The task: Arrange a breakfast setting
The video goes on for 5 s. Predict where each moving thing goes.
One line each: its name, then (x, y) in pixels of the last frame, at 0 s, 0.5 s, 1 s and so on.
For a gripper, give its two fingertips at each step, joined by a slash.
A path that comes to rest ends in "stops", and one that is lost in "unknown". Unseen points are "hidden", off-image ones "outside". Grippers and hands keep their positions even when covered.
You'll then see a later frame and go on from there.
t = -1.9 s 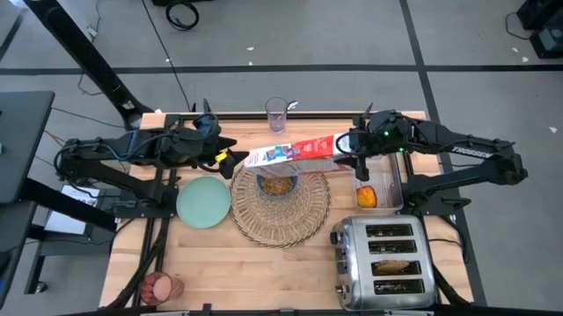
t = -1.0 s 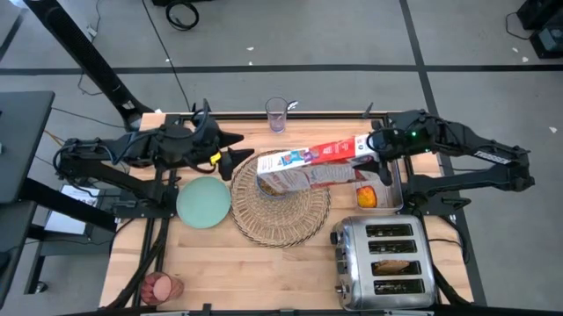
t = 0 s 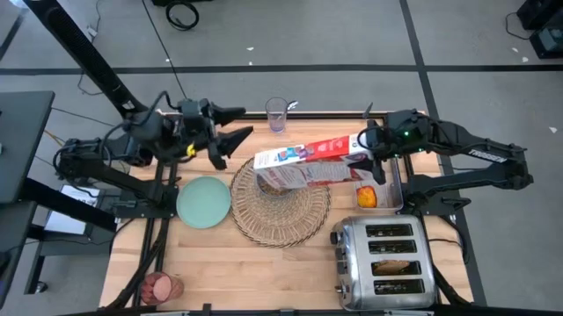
red and white cereal box: (313, 162) (318, 162) (322, 161) (326, 161) (331, 163) (338, 161) (341, 159) (347, 140) (381, 105) (352, 98) (326, 91)
robot's left gripper: (248, 110)/(254, 128) (257, 106)/(262, 125) (242, 111)/(245, 130) (243, 103)/(245, 121) (241, 101)/(242, 118) (247, 104)/(249, 122) (249, 110)/(252, 126) (232, 99)/(235, 114) (247, 107)/(253, 123) (301, 134)/(307, 153) (312, 128)/(319, 146)
robot's right gripper: (346, 166)/(345, 152) (335, 165)/(335, 152) (354, 164)/(354, 151) (358, 165)/(358, 152) (360, 171)/(360, 159) (367, 168)/(367, 156) (370, 167)/(369, 154) (379, 156)/(376, 143) (410, 135)/(402, 123) (384, 128)/(376, 116) (356, 128)/(349, 117)

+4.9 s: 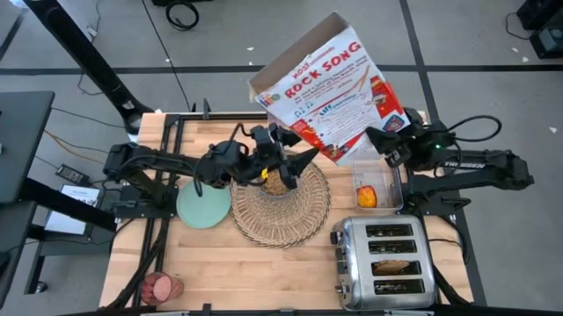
red and white cereal box: (329, 91) (312, 89) (296, 86) (245, 80) (203, 88) (191, 106) (184, 113) stops
robot's left gripper: (312, 132)/(319, 150) (309, 115)/(315, 128) (297, 111)/(301, 118) (239, 99)/(246, 105) (198, 109)/(206, 113) (187, 132)/(195, 134) (182, 137)/(190, 138) (184, 149)/(198, 151) (182, 165)/(197, 164) (191, 181)/(205, 181) (202, 202)/(214, 206)
robot's right gripper: (362, 126)/(356, 115) (344, 127)/(338, 115) (346, 139)/(339, 119) (360, 136)/(355, 114) (353, 122)/(355, 103) (343, 113)/(347, 97) (306, 124)/(312, 105) (288, 134)/(292, 116) (288, 139)/(291, 120) (293, 139)/(295, 120) (297, 137)/(300, 117)

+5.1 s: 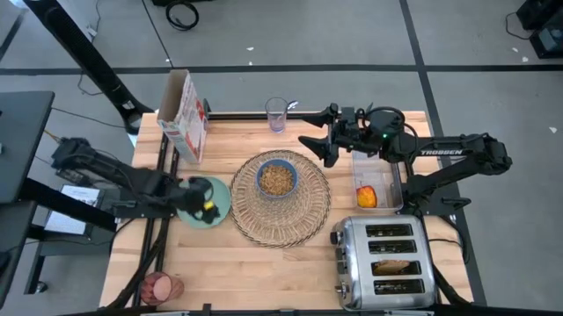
mint green plate: (203, 202) (204, 202) (204, 204) (210, 208) (240, 216) (259, 220) (258, 222) stops
blue bowl of cereal: (277, 178) (277, 178) (277, 178) (277, 178) (277, 178) (277, 178) (278, 178) (278, 177) (281, 172) (288, 173) (290, 177)
robot's left gripper: (209, 209)/(220, 216) (219, 216)/(228, 227) (216, 221)/(220, 225) (220, 228)/(220, 229) (239, 247)/(239, 248) (248, 243)/(248, 244) (246, 245)/(243, 252) (236, 235)/(234, 244) (236, 212)/(237, 220) (236, 197)/(239, 205) (237, 194)/(240, 202)
robot's right gripper: (298, 136)/(300, 116) (298, 143)/(298, 123) (318, 158)/(317, 140) (322, 168)/(322, 150) (324, 176)/(324, 157) (310, 196)/(306, 181) (295, 198)/(290, 188) (290, 194)/(287, 188) (289, 191)/(288, 190) (300, 195)/(299, 195) (295, 197)/(295, 196)

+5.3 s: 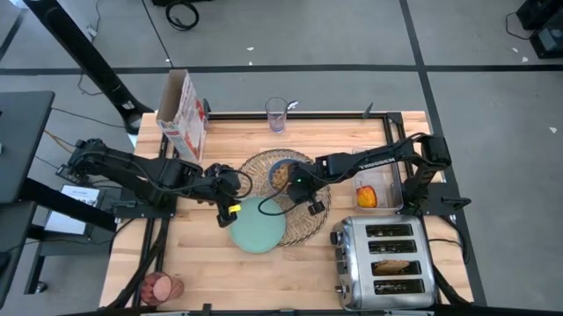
spoon with orange handle: (284, 113) (284, 113) (284, 113) (284, 113) (284, 113) (284, 113) (284, 111) (283, 103) (282, 93) (314, 121) (331, 166)
robot's left gripper: (237, 194)/(240, 202) (248, 192)/(250, 200) (239, 147)/(241, 155) (236, 143)/(238, 152) (236, 143)/(238, 152) (236, 143)/(238, 152) (236, 143)/(238, 152) (236, 143)/(238, 152) (236, 141)/(238, 151) (233, 129)/(236, 140) (231, 139)/(233, 151)
robot's right gripper: (295, 198)/(293, 195) (302, 180)/(301, 171) (296, 108)/(303, 109) (290, 103)/(297, 106) (290, 100)/(295, 103) (292, 100)/(294, 101) (290, 96)/(291, 96) (285, 92)/(286, 92) (290, 80)/(290, 80) (317, 113)/(318, 113) (326, 162)/(326, 162)

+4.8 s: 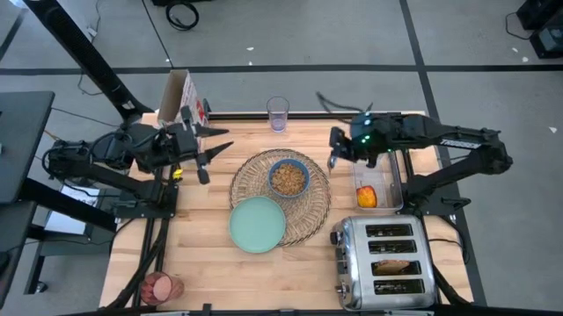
spoon with orange handle: (333, 163) (328, 170) (324, 180) (325, 191) stops
robot's left gripper: (230, 132)/(234, 142) (229, 149)/(230, 161) (211, 159)/(211, 170) (206, 152)/(207, 163) (205, 142)/(206, 153) (205, 145)/(207, 155) (206, 144)/(208, 154) (209, 141)/(211, 151) (212, 141)/(213, 152) (211, 141)/(212, 152) (208, 139)/(209, 150)
robot's right gripper: (331, 154)/(331, 154) (320, 172)/(321, 172) (322, 174)/(323, 174) (325, 170)/(325, 170) (320, 170)/(321, 170) (317, 163)/(324, 167) (324, 180)/(331, 176) (320, 186)/(326, 183) (322, 183)/(327, 180) (318, 181)/(323, 177) (323, 190)/(327, 185)

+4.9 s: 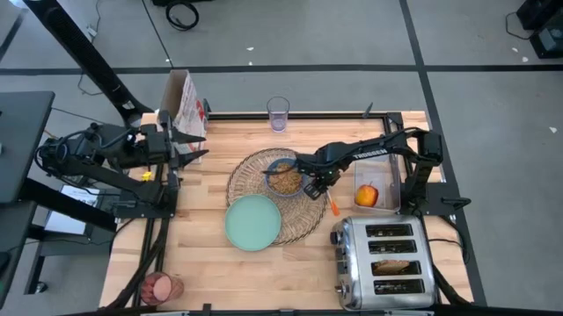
spoon with orange handle: (329, 193) (328, 193) (326, 188) (319, 190) (314, 194) stops
red and yellow apple: (367, 195) (365, 195) (365, 195) (365, 195) (365, 195) (365, 195) (365, 195) (365, 195) (365, 195) (367, 189) (358, 159)
robot's left gripper: (207, 139)/(209, 150) (207, 139)/(209, 150) (207, 139)/(209, 150) (207, 138)/(209, 149) (204, 136)/(206, 147) (204, 136)/(205, 147) (214, 135)/(216, 146) (236, 114)/(240, 123) (233, 101)/(237, 110) (226, 104)/(230, 113) (217, 108)/(220, 116)
robot's right gripper: (321, 189)/(326, 184) (322, 189)/(325, 186) (323, 187)/(323, 186) (314, 186)/(314, 186) (311, 190)/(313, 190) (319, 178)/(325, 177) (365, 176)/(373, 177) (364, 182)/(371, 184) (364, 182)/(369, 184) (368, 179)/(368, 180) (366, 141)/(366, 141)

